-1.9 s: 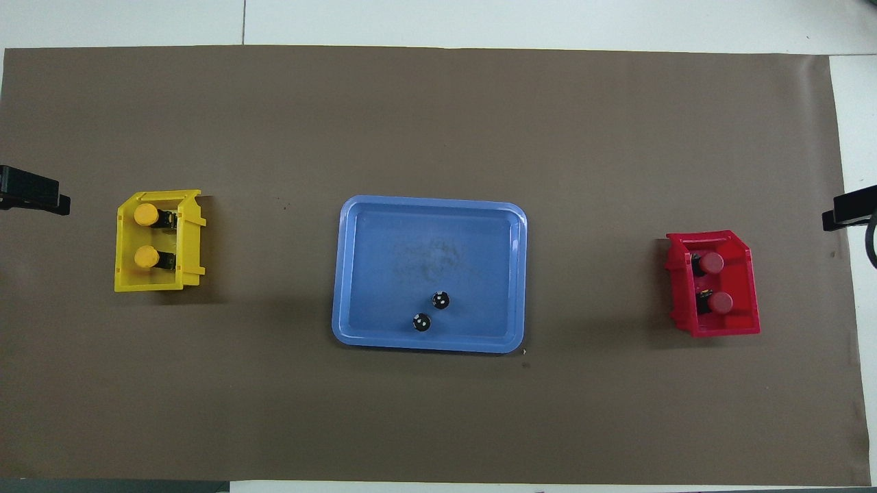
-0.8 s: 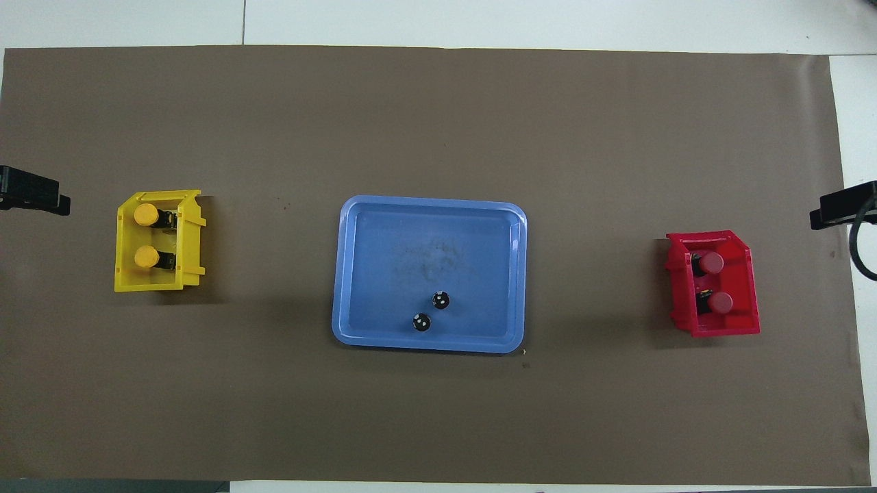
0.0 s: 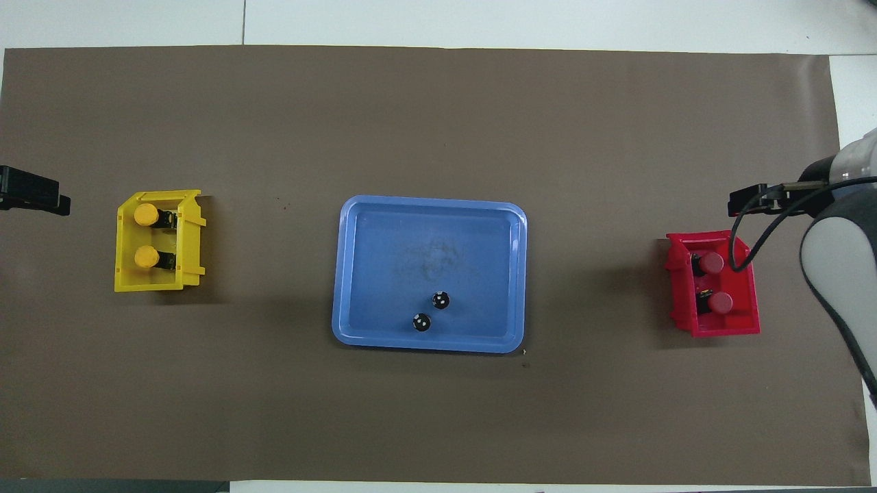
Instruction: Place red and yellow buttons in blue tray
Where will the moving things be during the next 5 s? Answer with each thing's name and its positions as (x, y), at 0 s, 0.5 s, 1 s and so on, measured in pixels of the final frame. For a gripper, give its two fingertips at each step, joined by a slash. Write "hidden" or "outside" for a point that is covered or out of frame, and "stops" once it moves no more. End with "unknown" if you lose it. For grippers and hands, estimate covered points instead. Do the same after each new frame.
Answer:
red push button: (707, 263) (707, 263) (707, 263) (707, 263) (707, 263) (707, 263) (707, 263) (721, 256) (706, 227) (575, 205) hidden
robot's left gripper: (59, 204)/outside (60, 204)/outside (60, 204)/outside (60, 204)/outside (60, 204)/outside (60, 204)/outside (60, 204)/outside (64, 205)/outside (66, 212)/outside (48, 218)/outside (87, 197)/(27, 204)
robot's right gripper: (789, 207)/(733, 208) (734, 230)/(691, 230) (730, 239)/(690, 240) (738, 245)/(700, 247) (733, 249)/(695, 252) (732, 253)/(696, 255) (729, 255)/(696, 258) (725, 252)/(703, 254) (766, 214)/(739, 217) (571, 187)/(544, 184) (463, 228)/(441, 223)

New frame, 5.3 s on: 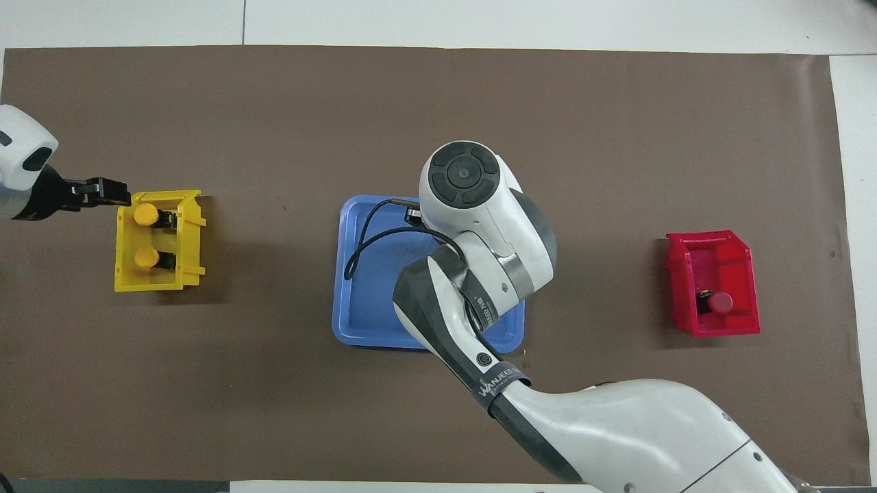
red push button: (715, 301) (715, 301) (715, 301) (715, 301) (715, 301) (715, 301) (715, 301) (715, 301) (728, 286) (669, 241) (590, 229)
yellow push button: (155, 216) (155, 216) (155, 216) (155, 216) (142, 203) (198, 187) (364, 208) (399, 228) stops
robot's left gripper: (125, 195)/(77, 200) (152, 202)/(114, 206) (160, 210)/(125, 213) (155, 210)/(132, 212) (132, 208)/(107, 210) (244, 167)/(216, 171) (379, 200)/(356, 204) (405, 216)/(382, 219) (415, 222)/(375, 228) (221, 210)/(159, 219) (152, 220)/(106, 229)
robot's right gripper: (459, 233)/(437, 228) (464, 234)/(431, 226) (607, 188)/(565, 181) (739, 250)/(699, 252) (733, 272)/(699, 274) (731, 279)/(698, 281) (735, 284)/(703, 288) (727, 292)/(698, 295) (736, 283)/(714, 286) (703, 225)/(676, 226) (523, 213)/(498, 209)

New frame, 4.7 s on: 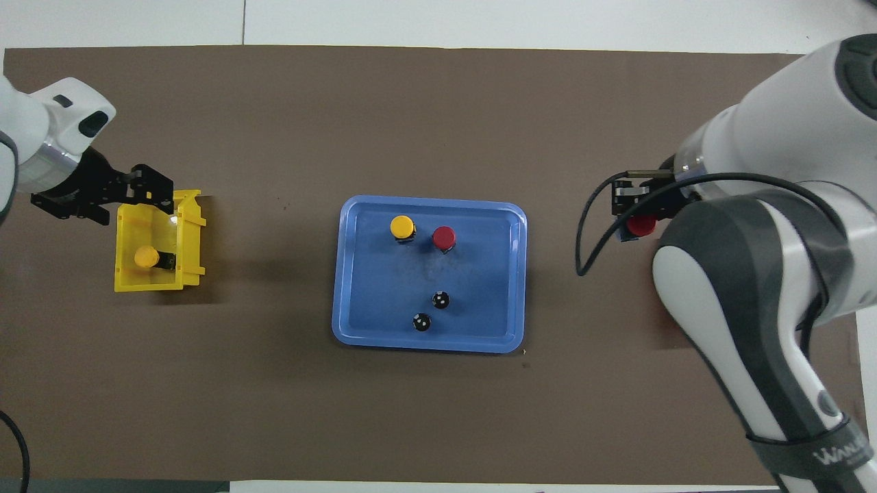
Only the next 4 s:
red push button: (639, 225) (570, 231) (501, 238) (493, 244) stops
yellow push button: (155, 257) (155, 257) (155, 257) (153, 258) (110, 241) (227, 214) (351, 222) (360, 226) (366, 230)
robot's left gripper: (165, 206)/(104, 216) (154, 228)/(111, 236) (161, 247)/(121, 254) (158, 252)/(133, 256) (116, 239)/(91, 243) (227, 200)/(201, 204) (359, 213)/(337, 217) (374, 222)/(353, 226) (372, 213)/(329, 222)
robot's right gripper: (649, 213)/(622, 212) (493, 223)/(470, 219) (497, 232)/(475, 229) (505, 238)/(483, 236) (573, 204)/(519, 192) (780, 211)/(712, 197) outside/(827, 220) outside/(815, 221) outside/(814, 221)

